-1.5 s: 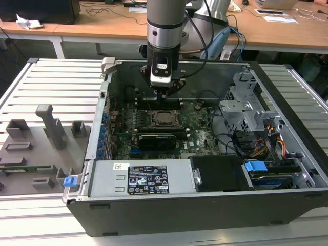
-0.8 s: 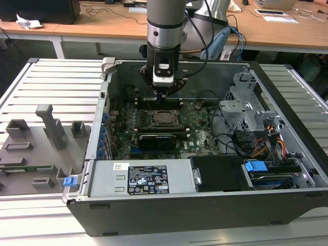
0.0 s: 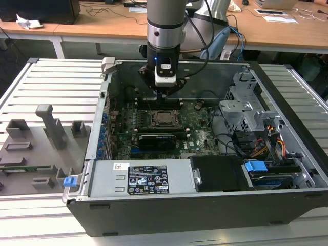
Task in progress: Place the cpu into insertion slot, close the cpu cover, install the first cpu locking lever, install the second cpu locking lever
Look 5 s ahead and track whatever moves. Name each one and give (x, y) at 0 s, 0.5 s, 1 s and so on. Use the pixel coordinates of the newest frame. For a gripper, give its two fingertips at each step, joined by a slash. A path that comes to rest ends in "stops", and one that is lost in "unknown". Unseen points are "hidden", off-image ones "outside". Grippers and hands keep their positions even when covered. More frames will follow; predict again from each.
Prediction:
gripper: (161, 103)/(161, 103) (160, 103)/(160, 103) (160, 103)/(160, 103) (160, 103)/(160, 103) (160, 103)/(159, 103) (159, 103)/(159, 103) (159, 103)/(159, 103) (156, 103)/(156, 103) (153, 104)/(152, 104) (151, 103)/(150, 103) (147, 103)/(146, 103)

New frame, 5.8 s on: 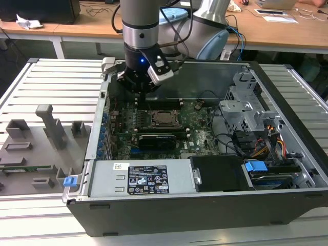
metal CPU locking lever: (149, 105) (149, 105) (149, 105) (149, 105) (149, 105) (149, 105) (149, 104) (151, 104) (156, 105) (162, 106) (162, 106)
gripper: (143, 103)/(143, 103) (142, 103)/(142, 103) (141, 102)/(141, 102) (141, 100)/(141, 100) (141, 99)/(141, 99) (141, 99)/(141, 99) (143, 99)/(143, 99) (148, 99)/(148, 99) (154, 99)/(153, 99) (158, 99)/(157, 99) (158, 99)/(158, 99)

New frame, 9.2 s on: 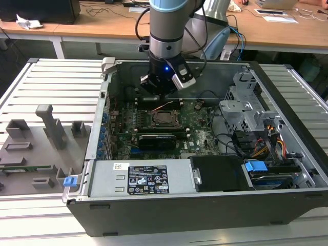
gripper: (162, 103)/(162, 103) (163, 104)/(162, 104) (164, 103)/(163, 103) (165, 103)/(165, 103) (167, 103)/(167, 103) (168, 105)/(168, 105) (169, 107)/(168, 107) stops

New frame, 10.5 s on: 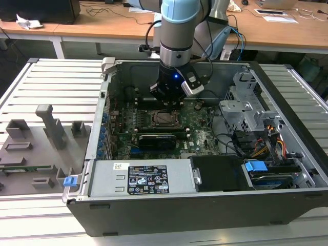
gripper: (169, 111)/(169, 111) (170, 108)/(170, 108) (168, 107)/(168, 107) (167, 105)/(167, 105) (166, 104)/(165, 104) (165, 103)/(165, 103) (165, 103)/(165, 103) (166, 104)/(166, 104) stops

